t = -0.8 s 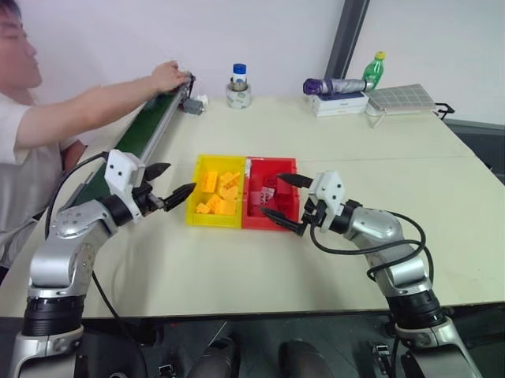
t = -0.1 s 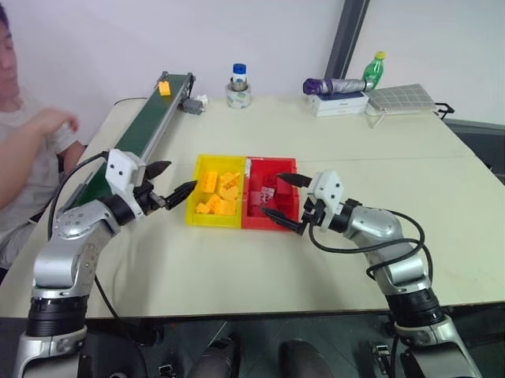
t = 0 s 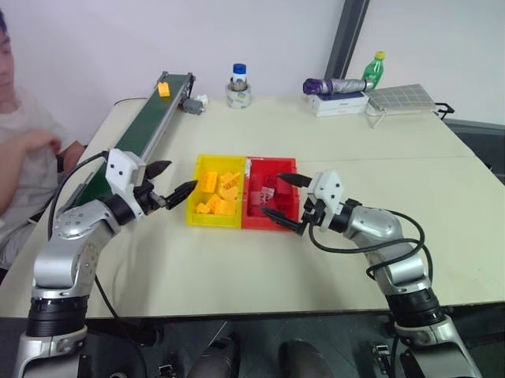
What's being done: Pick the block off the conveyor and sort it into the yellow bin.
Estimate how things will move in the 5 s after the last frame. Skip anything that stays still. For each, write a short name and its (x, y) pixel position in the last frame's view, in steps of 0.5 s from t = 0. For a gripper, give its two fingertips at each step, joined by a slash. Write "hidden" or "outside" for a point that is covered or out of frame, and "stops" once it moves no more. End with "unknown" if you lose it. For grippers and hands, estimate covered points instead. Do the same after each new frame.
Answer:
yellow toy block: (163, 90) (159, 98) (154, 106) (147, 116) (140, 126) (130, 138) (122, 150) (145, 137) (195, 150) (217, 173) (215, 179)
left gripper: (172, 161)/(198, 181) (127, 175)/(161, 185) (82, 189)/(124, 190) (81, 186)/(123, 187) (87, 164)/(127, 164) (99, 147)/(135, 150) (110, 148)/(132, 151) (137, 133)/(155, 135) (192, 142)/(209, 148) (201, 152)/(222, 163) (185, 150)/(211, 163)

